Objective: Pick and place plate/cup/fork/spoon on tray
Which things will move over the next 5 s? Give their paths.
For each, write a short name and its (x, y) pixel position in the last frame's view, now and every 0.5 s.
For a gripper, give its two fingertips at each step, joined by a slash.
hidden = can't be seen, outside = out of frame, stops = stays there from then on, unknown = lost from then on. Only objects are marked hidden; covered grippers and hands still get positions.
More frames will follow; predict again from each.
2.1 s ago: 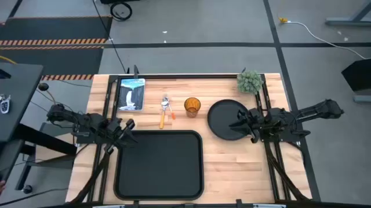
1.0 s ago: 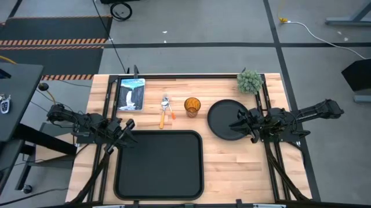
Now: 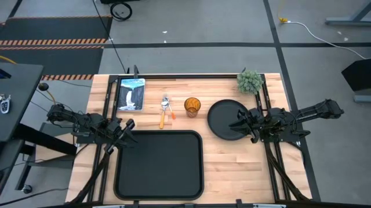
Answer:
amber cup: (192, 107) (192, 107) (192, 107) (192, 107) (192, 107) (192, 107) (192, 107) (192, 107) (194, 107) hidden (190, 117)
robot's right gripper: (230, 128)/(229, 126) (231, 115)/(230, 113) (229, 100)/(230, 97) (211, 101)/(212, 99) (200, 109)/(201, 104) (196, 114)/(195, 107) (195, 117)/(194, 110) (196, 115)/(195, 110) (196, 114)/(195, 113) (196, 117)/(196, 117) (192, 126)/(192, 126)

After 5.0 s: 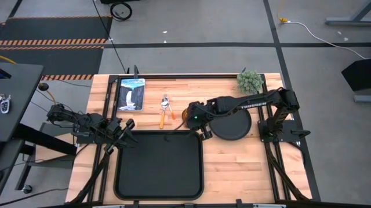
amber cup: (190, 117) (192, 133) (194, 137) (192, 137) stops
robot's right gripper: (192, 126)/(192, 126) (196, 142)/(196, 142) (198, 147)/(198, 147) (196, 149)/(196, 149) (195, 147)/(193, 145) (199, 144)/(197, 140) (209, 133)/(209, 129) (218, 137)/(218, 132) (222, 140)/(222, 134) stops

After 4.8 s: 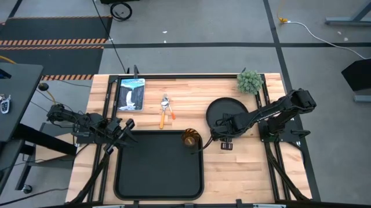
round black plate: (228, 117) (228, 117) (227, 117) (221, 116) (207, 108) (183, 120) (175, 137) (167, 154) (164, 164) (167, 164) (170, 163)
robot's right gripper: (222, 136)/(223, 131) (221, 139)/(222, 133) (224, 138)/(224, 135) (221, 136)/(221, 136) (211, 130)/(211, 130) (195, 143)/(195, 143) (191, 156)/(191, 156) (190, 169)/(190, 169) (189, 176)/(189, 176) (189, 173)/(189, 173) (195, 170)/(194, 170)

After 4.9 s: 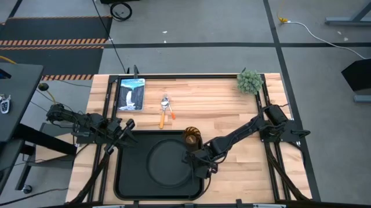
robot's left gripper: (137, 143)/(133, 147) (137, 143)/(133, 147) (137, 143)/(133, 147) (133, 139)/(130, 144) (132, 136)/(128, 141) (143, 115)/(143, 120) (147, 109)/(149, 113) (157, 106)/(160, 109) (170, 107)/(173, 109) (172, 107)/(176, 109) (171, 111)/(175, 113)
robot's right gripper: (194, 170)/(193, 170) (197, 170)/(193, 168) (190, 155)/(186, 150) (213, 134)/(211, 128) (213, 134)/(212, 128) (211, 129)/(211, 123) (210, 126)/(210, 120) (208, 130)/(209, 124) (213, 128)/(214, 122) (220, 112)/(222, 106) (219, 113)/(221, 107)

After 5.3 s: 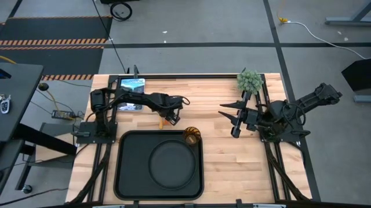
fork with orange handle: (165, 112) (165, 113) (165, 113) (165, 113) (164, 114) (163, 115) (158, 124) (144, 151) (140, 161) stops
spoon with yellow handle: (162, 115) (162, 115) (162, 115) (162, 115) (162, 114) (154, 111) (154, 110) (154, 110) (154, 110) (154, 110) hidden
robot's left gripper: (166, 114)/(169, 117) (166, 111)/(169, 113) (165, 109)/(169, 111) (165, 112)/(169, 114) (167, 113)/(169, 114) (170, 111)/(170, 111) (160, 124)/(160, 124) (143, 148)/(143, 148) (142, 159)/(142, 159) (140, 160)/(143, 160) (136, 149)/(140, 150)
robot's right gripper: (219, 112)/(220, 106) (218, 113)/(219, 107) (218, 116)/(219, 111) (218, 118)/(219, 112) (218, 119)/(219, 113) (218, 120)/(219, 114) (230, 125)/(230, 119) (236, 131)/(235, 125) stops

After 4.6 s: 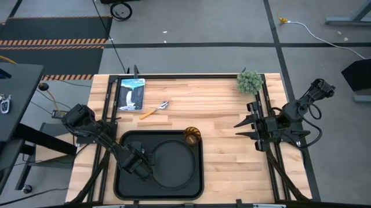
spoon with yellow handle: (154, 110) hidden hidden (154, 110) (154, 110) (154, 111) (154, 111) (153, 115) (146, 130) (138, 145) (133, 157)
robot's left gripper: (139, 160)/(142, 160) (138, 145)/(141, 145) (149, 116)/(149, 116) (157, 103)/(158, 105) (154, 106)/(156, 108) (155, 109)/(157, 112) (155, 110)/(156, 112) (154, 110)/(155, 111) (151, 123)/(152, 123) (139, 142)/(140, 142) (132, 158)/(134, 158)
robot's right gripper: (236, 134)/(235, 128) (236, 134)/(235, 128) (236, 137)/(234, 130) (237, 137)/(235, 131) (233, 129)/(232, 123) stops

